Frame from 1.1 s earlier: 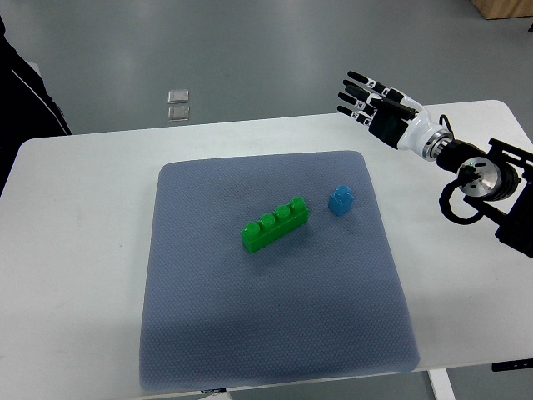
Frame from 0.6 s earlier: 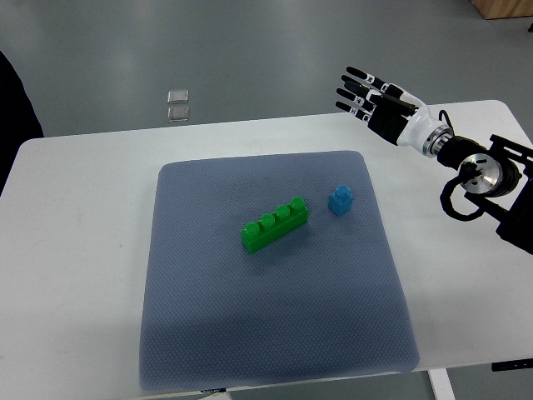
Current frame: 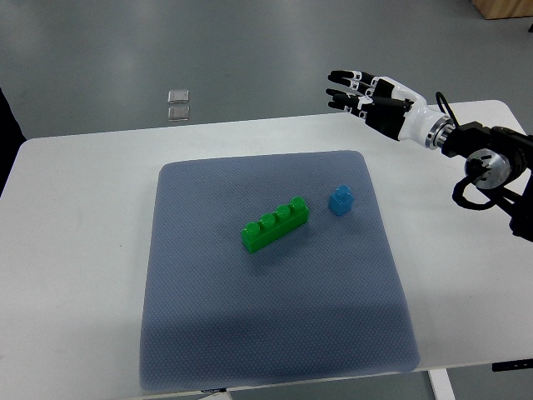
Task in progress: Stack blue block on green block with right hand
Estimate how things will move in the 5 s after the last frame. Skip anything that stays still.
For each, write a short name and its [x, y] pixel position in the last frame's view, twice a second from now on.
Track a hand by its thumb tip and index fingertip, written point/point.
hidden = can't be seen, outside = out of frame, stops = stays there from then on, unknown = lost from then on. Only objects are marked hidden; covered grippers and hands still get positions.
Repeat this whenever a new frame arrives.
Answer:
small blue block: [341, 201] [341, 201] [341, 201] [341, 201] [341, 201] [340, 201] [340, 201] [339, 200] [336, 183] [313, 180] [289, 191]
white and black robot hand: [333, 97]/[331, 73] [339, 130]/[327, 97] [351, 182]/[327, 154] [352, 202]/[325, 180] [352, 204]/[328, 185] [351, 204]/[329, 189] [350, 203]/[331, 192] [347, 202]/[329, 191] [345, 186]/[326, 175] [323, 183]/[303, 173] [298, 192]/[278, 183]

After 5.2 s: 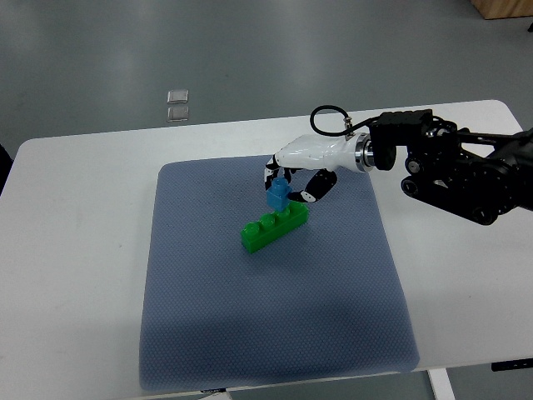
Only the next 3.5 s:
small blue block: [279, 195] [282, 201] [284, 208] stops
white and black robot hand: [288, 196]/[267, 188] [291, 203]/[270, 195] [293, 209]/[273, 202] [295, 210]/[274, 202] [300, 213]/[272, 198] [299, 196]/[276, 171] [301, 160]/[290, 130] [321, 116]/[321, 100]

